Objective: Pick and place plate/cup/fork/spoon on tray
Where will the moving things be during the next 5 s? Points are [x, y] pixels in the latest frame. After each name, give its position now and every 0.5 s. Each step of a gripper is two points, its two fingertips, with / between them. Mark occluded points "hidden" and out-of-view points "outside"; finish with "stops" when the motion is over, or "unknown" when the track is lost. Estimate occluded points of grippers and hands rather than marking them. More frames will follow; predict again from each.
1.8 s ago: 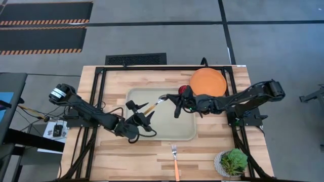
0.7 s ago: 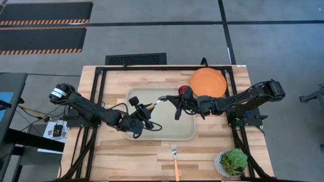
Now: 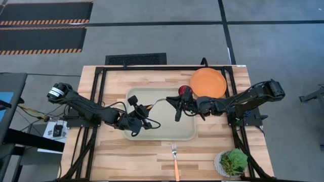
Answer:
spoon with orange handle: [153, 105] [148, 105] [144, 106] [140, 108] [139, 110] [140, 117] [144, 124] [148, 124] [153, 124] [156, 121] [152, 116]
robot's left gripper: [152, 105]/[152, 106] [147, 106]/[147, 106] [140, 109]/[140, 109] [139, 113]/[139, 113] [134, 115]/[134, 115] [143, 125]/[143, 125] [145, 131]/[145, 132] [151, 131]/[151, 131] [160, 131]/[160, 131] [159, 130]/[160, 131] [148, 117]/[151, 124]
robot's right gripper: [166, 99]/[167, 97] [166, 99]/[167, 96] [166, 99]/[167, 97] [164, 101]/[164, 101] [165, 106]/[165, 105] [163, 116]/[163, 115] [160, 122]/[159, 116] [160, 122]/[159, 115] [160, 119]/[160, 114] [160, 115]/[160, 114] [160, 102]/[160, 102]

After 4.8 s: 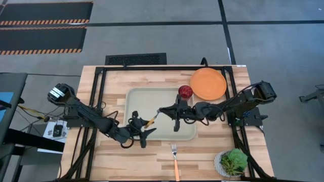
spoon with orange handle: [154, 118] [150, 113] [145, 108] [144, 107] [142, 107] [138, 108] [135, 108] [134, 108] [132, 108] [133, 108] [135, 109]
robot's left gripper: [154, 123]/[156, 128] [144, 113]/[149, 120] [138, 108]/[144, 115] [139, 106]/[144, 111] [141, 107]/[142, 108] [140, 107]/[141, 109] [132, 113]/[133, 114] [131, 114]/[133, 114] [131, 113]/[133, 113] [133, 114]/[134, 114] [130, 112]/[131, 113]
robot's right gripper: [160, 109]/[160, 108] [153, 99]/[153, 99] [151, 99]/[151, 99] [150, 100]/[151, 99] [150, 100]/[150, 100] [150, 102]/[151, 100] [156, 102]/[159, 99] [161, 106]/[162, 105] stops

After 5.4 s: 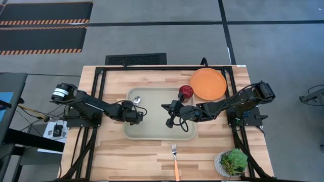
robot's left gripper: [133, 114]/[135, 114] [134, 113]/[138, 114] [140, 111]/[142, 112] [138, 112]/[138, 112] [137, 109]/[137, 109] [140, 108]/[140, 108] [138, 107]/[139, 107] [137, 107]/[137, 107] [141, 106]/[141, 106] [140, 102]/[140, 102] [141, 101]/[142, 101]
robot's right gripper: [161, 106]/[161, 105] [161, 106]/[161, 106] [167, 107]/[167, 107] stops

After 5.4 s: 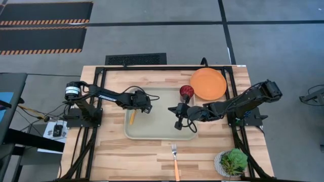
orange plate: [208, 84] [208, 84] [208, 84] [208, 84] [208, 84] [208, 84] [208, 84] [210, 81] [211, 81] [213, 80] [216, 74]
robot's left gripper: [142, 102]/[142, 102] [139, 101]/[139, 101] [137, 101]/[138, 101] [140, 104]/[140, 104] [152, 110]/[153, 111] [146, 114]/[146, 114] [135, 111]/[135, 111] [130, 109]/[130, 110] stops
robot's right gripper: [168, 109]/[168, 109] [168, 109]/[168, 109] [168, 109]/[168, 109] [170, 111]/[170, 111] [186, 119]/[186, 119] [200, 107]/[200, 107] [203, 101]/[206, 97] [202, 98]/[205, 93] [202, 97]/[205, 93] [205, 95]/[205, 94] [207, 87]/[207, 86]

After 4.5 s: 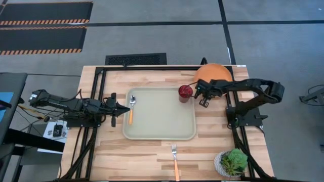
orange plate: [213, 80] [216, 74] [199, 69] [178, 93] [161, 112] [161, 111] [160, 111] [159, 109] [161, 110] [161, 112] [163, 113]
robot's right gripper: [205, 95]/[205, 94] [207, 87]/[207, 86] [193, 89]/[193, 88] [171, 122]/[171, 122] [161, 132]/[161, 132] [160, 128]/[160, 128] [160, 127]/[160, 127] [159, 127]/[159, 126] [161, 128]/[161, 127] [162, 131]/[162, 130] [163, 132]/[163, 130]

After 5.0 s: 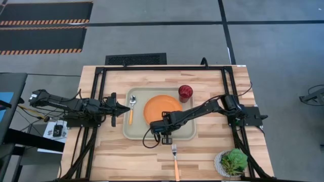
fork with orange handle: [176, 163] [176, 163] [176, 163] [176, 163] [176, 163] [175, 163] [175, 164] [175, 164] [180, 164] [185, 160] [187, 157]
robot's left gripper: [130, 109]/[130, 109] [130, 109]/[130, 109] [130, 109]/[130, 109] [130, 113]/[130, 114] [130, 115]/[130, 116] stops
robot's right gripper: [163, 132]/[163, 130] [163, 132]/[163, 129] [169, 142]/[168, 141] [178, 155]/[178, 154] [174, 151]/[176, 146] [171, 149]/[173, 144] [171, 150]/[172, 146] [172, 149]/[173, 147] [173, 148]/[173, 148] [173, 146]/[173, 146] [176, 140]/[176, 140]

